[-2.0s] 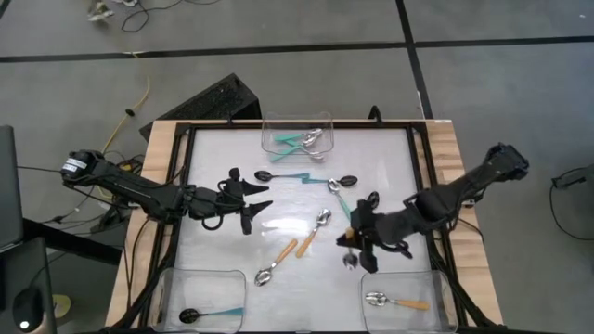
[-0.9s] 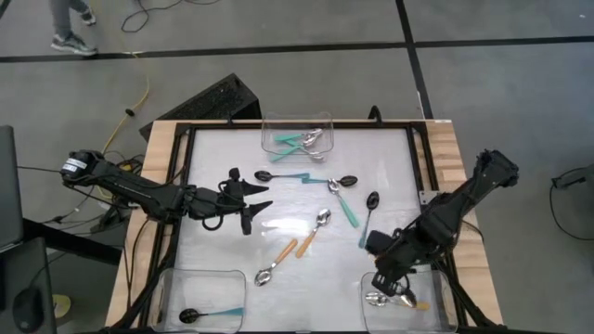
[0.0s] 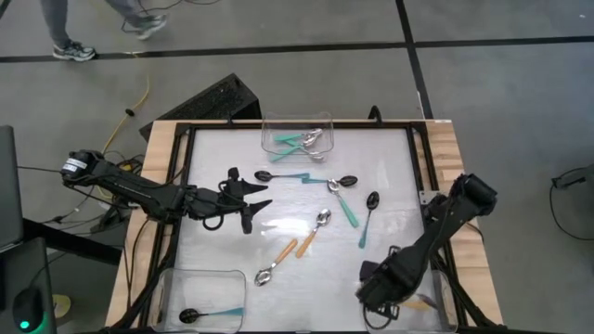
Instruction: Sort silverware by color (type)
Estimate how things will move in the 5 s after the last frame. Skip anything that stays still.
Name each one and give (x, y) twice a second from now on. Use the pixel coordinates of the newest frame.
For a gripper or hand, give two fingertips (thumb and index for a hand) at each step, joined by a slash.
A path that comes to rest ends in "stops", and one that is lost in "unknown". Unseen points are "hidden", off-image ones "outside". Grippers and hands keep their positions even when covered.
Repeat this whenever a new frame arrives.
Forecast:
hand on the left: outside outside outside outside outside outside outside (476, 24)/(470, 27) (532, 111)/(539, 117) (524, 132)/(525, 141) (575, 231)/(574, 243)
robot's right gripper: (395, 289)/(395, 287) (387, 290)/(388, 287) (388, 292)/(389, 290) (389, 292)/(389, 290) (391, 291)/(391, 289) (388, 290)/(388, 287) (386, 290)/(387, 287) (384, 289)/(384, 286) (382, 290)/(383, 287) stops

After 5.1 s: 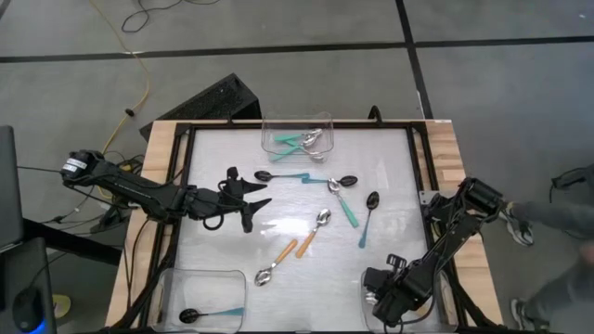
robot's right gripper: (379, 292)/(381, 287) (378, 297)/(381, 288) (384, 293)/(386, 285) (386, 284)/(389, 275) (363, 255)/(364, 245) (351, 207)/(353, 198) (362, 170)/(365, 161) (358, 184)/(361, 177) (355, 195)/(359, 187) (351, 197)/(359, 186) (367, 205)/(378, 197)

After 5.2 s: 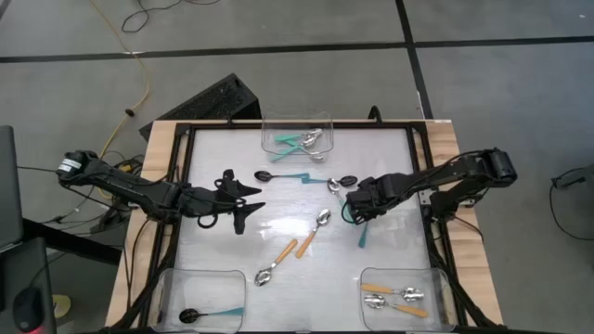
black spoon with blue handle: (368, 219) (368, 219) (368, 219) (368, 219) (370, 219) (373, 220) (372, 219) (362, 216) (345, 209) (324, 204) (308, 198)
robot's right gripper: (367, 212)/(379, 206) (366, 220)/(378, 215) (360, 221)/(372, 216) (364, 219)/(376, 215) (365, 218)/(371, 216) (368, 217)/(369, 217) (367, 216)/(368, 216) (361, 211)/(361, 211) (339, 203)/(340, 203) (317, 204)/(318, 204) (302, 198)/(302, 197)

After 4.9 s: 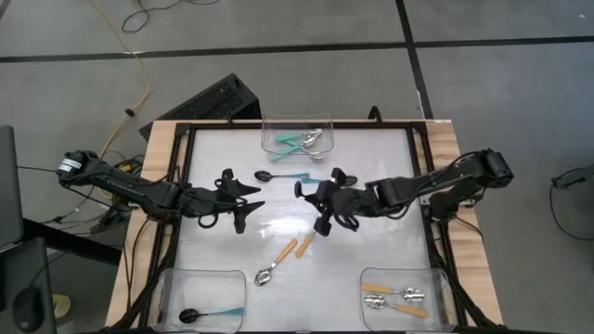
black spoon with blue handle: (311, 199) (298, 193) (291, 192) (281, 199) (276, 205) (261, 217) (241, 239) (235, 252) (232, 263) (225, 272) (217, 277)
robot's left gripper: (261, 190)/(265, 201) (261, 190)/(265, 201) (261, 189)/(265, 201) (261, 189)/(265, 200) (260, 188)/(264, 199) (260, 188)/(265, 199) (261, 189)/(265, 200) (262, 194)/(265, 206) (234, 174)/(237, 187) (208, 155)/(210, 166) (203, 151)/(204, 162)
robot's right gripper: (305, 199)/(306, 199) (293, 189)/(293, 188) (288, 189)/(288, 188) (274, 198)/(274, 197) (270, 210)/(270, 209) (254, 219)/(254, 218) (232, 242)/(232, 242) (237, 265)/(237, 265) (234, 266)/(234, 265) (219, 281)/(219, 280) (215, 279)/(215, 278)

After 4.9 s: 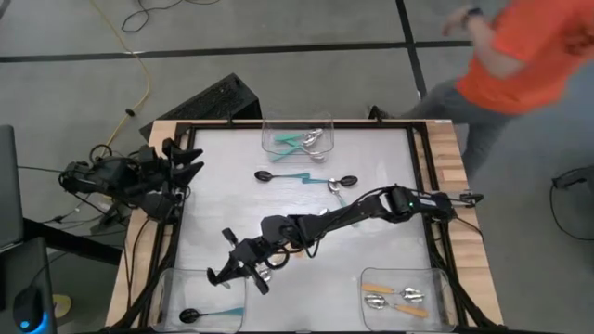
hand on the right: (451, 27)/(444, 33) (473, 29)/(469, 37) outside (281, 7)/(288, 12) outside outside outside outside outside outside outside
robot's right gripper: (215, 281)/(214, 281) (215, 277)/(215, 276) (211, 282)/(211, 281) (212, 281)/(211, 280) (212, 278)/(211, 278) (211, 276)/(211, 275) (211, 274)/(210, 274) (211, 273)/(210, 273) (211, 270)/(210, 269) (210, 266)/(210, 265) (211, 264)/(210, 263)

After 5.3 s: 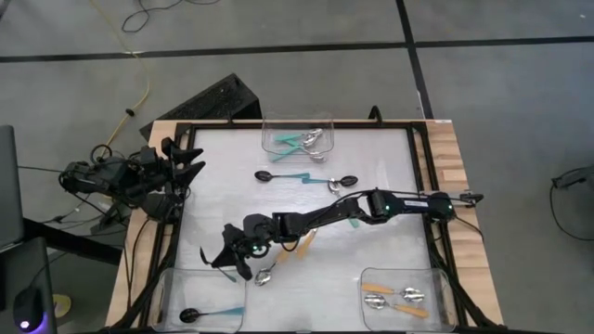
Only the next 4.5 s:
black spoon with blue handle: (216, 266) (217, 266) (217, 266) (211, 308) stops
robot's right gripper: (211, 266)/(211, 265) (212, 269)/(211, 265) (212, 270)/(211, 264) (213, 272)/(211, 263) (214, 264)/(212, 256) (233, 234)/(233, 225) (267, 208)/(268, 199) (293, 199)/(294, 190) (318, 201)/(318, 192) (334, 181)/(337, 172)

